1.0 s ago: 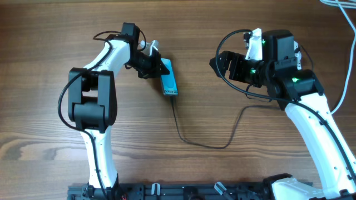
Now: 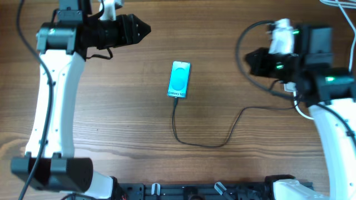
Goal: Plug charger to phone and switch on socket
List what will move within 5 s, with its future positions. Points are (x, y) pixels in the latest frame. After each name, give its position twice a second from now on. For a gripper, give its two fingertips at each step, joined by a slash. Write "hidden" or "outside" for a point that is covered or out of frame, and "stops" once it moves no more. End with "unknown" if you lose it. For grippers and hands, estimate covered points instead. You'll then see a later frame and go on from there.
robot's right gripper: (245, 57)/(245, 57) outside (332, 61)/(332, 61) (303, 62)/(303, 62) (306, 60)/(306, 60) (302, 62)/(303, 62) (300, 62)/(300, 62) (299, 63)/(299, 63) (298, 63)/(298, 63) (303, 63)/(303, 64) (338, 22)/(344, 25)

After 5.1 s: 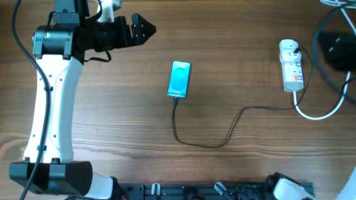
robot's left gripper: (132, 35)/(155, 30) (132, 35)/(155, 30) (132, 35)/(155, 30) (132, 35)/(155, 30) (132, 35)/(155, 30) (120, 34)/(146, 29) (107, 69)/(137, 77) (107, 103)/(136, 108) stops
robot's right gripper: (320, 33)/(328, 35) (298, 61)/(328, 69) (286, 63)/(321, 66) (264, 96)/(295, 97) (262, 100)/(292, 102) stops

